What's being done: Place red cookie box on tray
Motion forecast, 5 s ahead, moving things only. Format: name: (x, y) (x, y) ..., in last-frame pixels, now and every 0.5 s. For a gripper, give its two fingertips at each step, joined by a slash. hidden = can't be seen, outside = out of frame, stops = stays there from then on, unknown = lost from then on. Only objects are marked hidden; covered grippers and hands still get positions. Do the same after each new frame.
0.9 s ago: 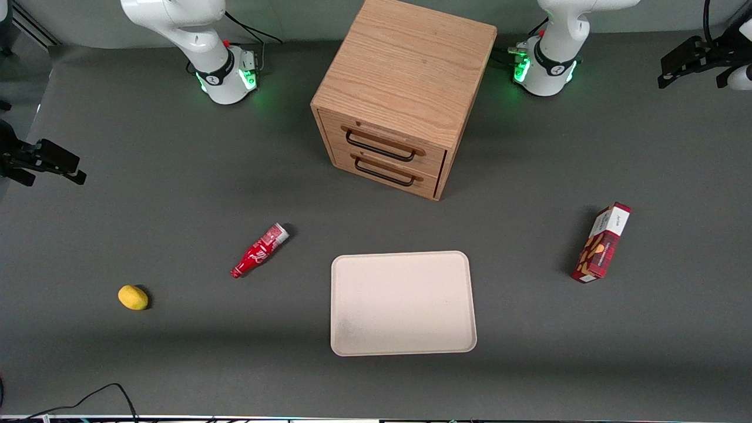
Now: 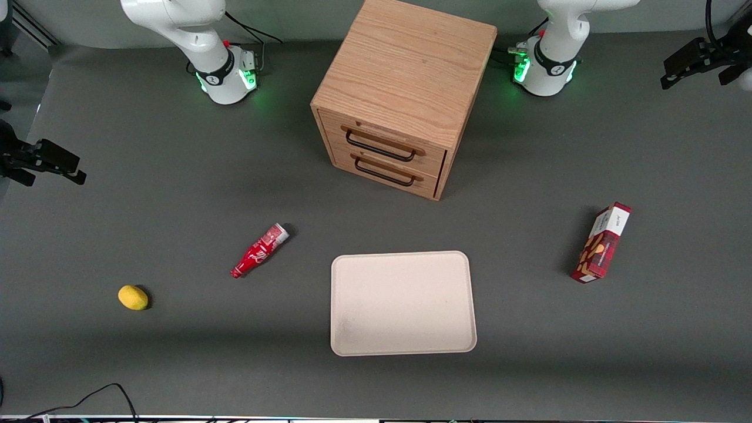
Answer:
red cookie box: (602, 242) (602, 242) (602, 242) (602, 242) (602, 242) (602, 242) (601, 242) (601, 242) (627, 238) (645, 228) (628, 218)
gripper: (663, 86)/(717, 82) (663, 87)/(717, 83) (680, 92)/(738, 92) (684, 165)/(733, 185) (621, 218)/(654, 238) (598, 230)/(629, 247) (587, 233)/(611, 247) (593, 238)/(603, 244) (600, 237)/(610, 243) (654, 225)/(667, 232) (608, 208)/(622, 209)

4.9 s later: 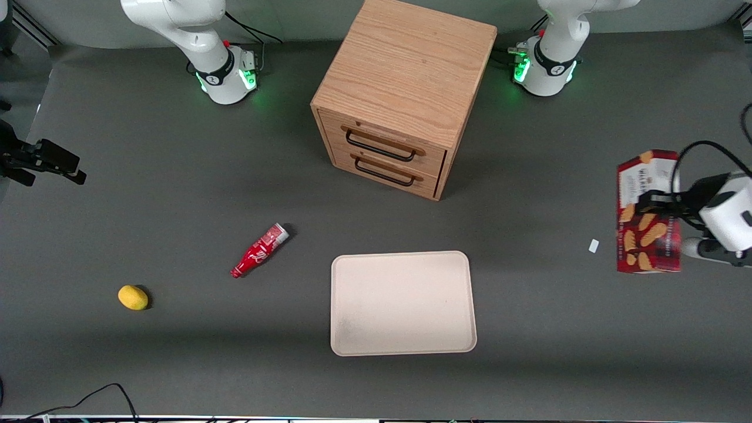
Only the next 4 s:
red cookie box: (649, 211) (573, 235) (499, 260) (471, 282) (462, 289) stops
gripper: (633, 210)/(647, 212) (545, 220)/(559, 218) (488, 260)/(501, 258) (455, 283)/(467, 282) (453, 289)/(464, 289) (448, 291)/(474, 292) (468, 294)/(506, 291) (529, 252)/(574, 247) (631, 164)/(681, 163)

